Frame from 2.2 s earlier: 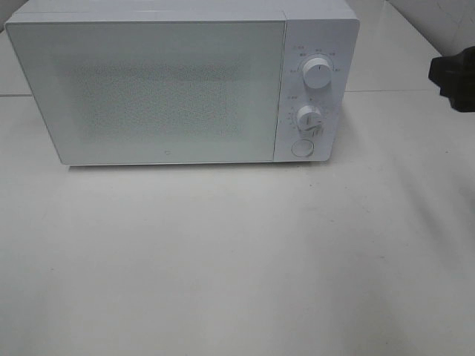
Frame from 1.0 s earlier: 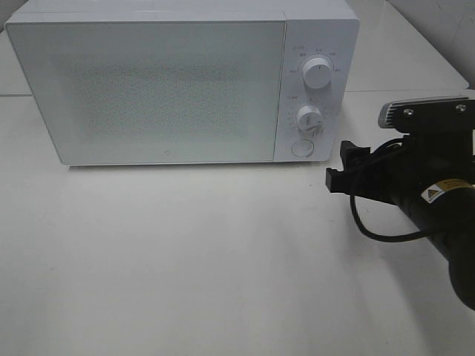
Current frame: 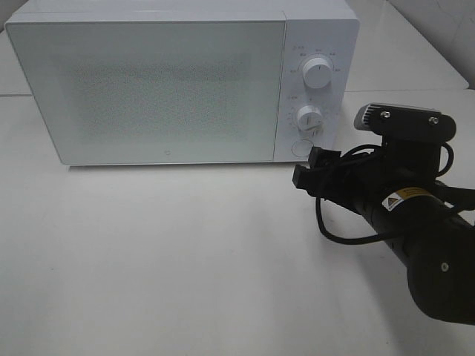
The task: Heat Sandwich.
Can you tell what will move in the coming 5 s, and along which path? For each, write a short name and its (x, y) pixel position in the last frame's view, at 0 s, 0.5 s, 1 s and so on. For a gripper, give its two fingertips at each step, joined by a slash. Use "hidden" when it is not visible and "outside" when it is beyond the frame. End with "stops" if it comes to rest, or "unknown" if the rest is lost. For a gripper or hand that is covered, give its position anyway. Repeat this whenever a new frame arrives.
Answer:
white microwave door: (156, 93) (156, 93) (156, 93) (156, 93) (156, 93) (156, 93) (156, 93) (156, 93) (156, 93) (151, 104) (131, 133)
black robot gripper: (347, 165)/(352, 165) (346, 169)/(349, 170) (344, 173)/(346, 176) (343, 177)/(343, 181) (324, 174)/(324, 178) (312, 158)/(312, 163) (305, 149)/(305, 153) (304, 146)/(304, 150) stops

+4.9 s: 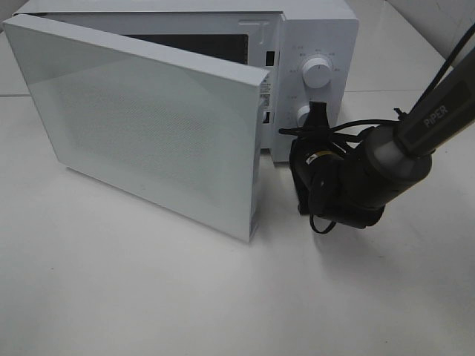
white microwave door: (141, 126) (93, 162) (74, 174) stops
black robot gripper: (301, 145)/(301, 150) (301, 145)/(301, 150) (301, 144)/(301, 148) (301, 146)/(301, 151) (302, 152)/(303, 156) (304, 157)/(306, 161) (307, 176)/(316, 180) (323, 197)/(322, 218) (341, 188)/(355, 220) (340, 171)/(351, 229) (325, 142)/(332, 213)

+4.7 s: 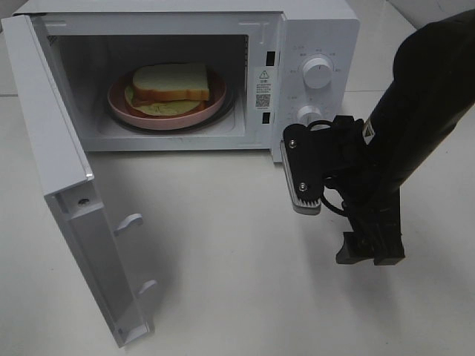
pink plate with sandwich: (168, 97) (168, 97) (168, 97) (168, 97) (168, 97) (168, 97) (168, 97) (168, 97) (172, 95) (176, 94) (179, 98)
black robot gripper: (338, 163)/(345, 234) (317, 128)/(323, 199) (279, 95)/(286, 166) (243, 84)/(250, 149) (214, 78)/(218, 135) (192, 79)/(195, 133) (182, 85)/(183, 133) (182, 95)/(184, 133) (185, 108)/(186, 127) (189, 113)/(190, 121) (195, 115)/(197, 124)

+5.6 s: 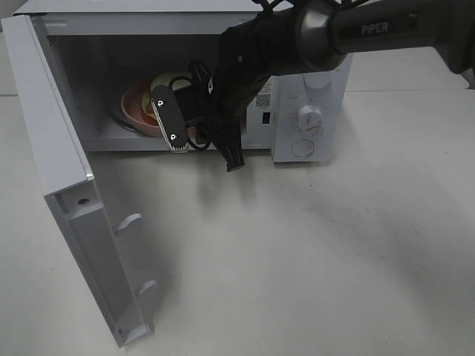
pink plate with sandwich: (183, 106) (180, 110) (181, 117) (205, 126) (240, 140) (282, 163) (333, 170) (388, 164) (444, 159) (456, 159) (469, 159)
black robot gripper: (202, 122)/(205, 131) (205, 124)/(209, 133) (213, 132)/(217, 141) (247, 139)/(252, 149) (292, 154)/(296, 165) (344, 183)/(349, 195) outside outside outside outside (472, 171)/(474, 181)

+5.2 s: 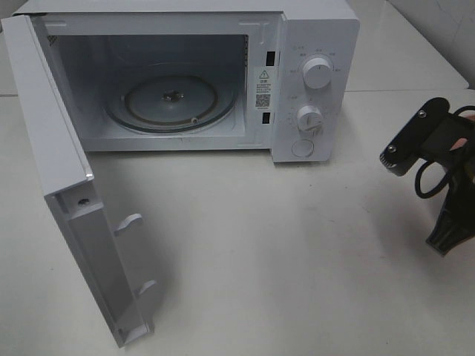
pink plate with sandwich: (474, 159) hidden hidden hidden hidden hidden hidden (474, 215) stops
black robot gripper: (472, 171)/(474, 181) outside outside outside (469, 209)/(471, 218) (469, 208)/(468, 220) (474, 199)/(456, 222) (474, 190)/(452, 232) (474, 178)/(448, 219) outside outside

